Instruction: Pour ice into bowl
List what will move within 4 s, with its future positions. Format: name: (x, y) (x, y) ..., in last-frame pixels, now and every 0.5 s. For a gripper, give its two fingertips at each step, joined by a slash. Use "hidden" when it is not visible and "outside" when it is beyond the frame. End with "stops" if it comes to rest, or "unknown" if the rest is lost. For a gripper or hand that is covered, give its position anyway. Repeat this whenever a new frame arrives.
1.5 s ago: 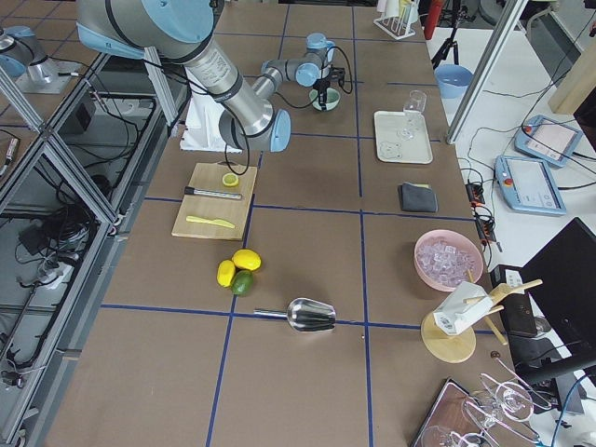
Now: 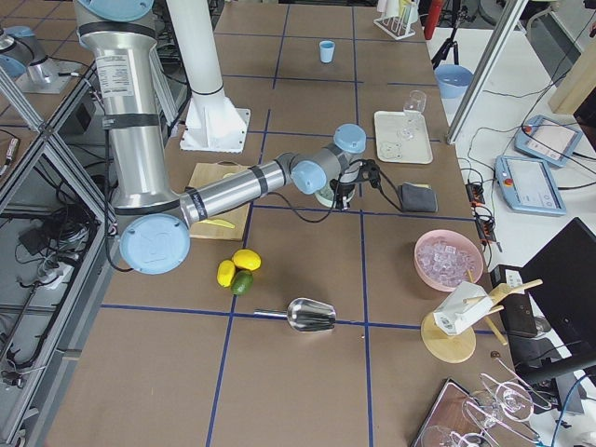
light green bowl: (333, 195) (328, 218) (322, 242) (319, 254) (319, 254) (319, 254) hidden hidden hidden
robot's right gripper: (338, 205)/(338, 206) (324, 251)/(324, 253) (321, 265)/(322, 266) (325, 261)/(326, 263) (329, 246)/(336, 267) (334, 255)/(343, 283) (326, 285)/(333, 318) (324, 291)/(326, 326) (324, 292)/(326, 326)

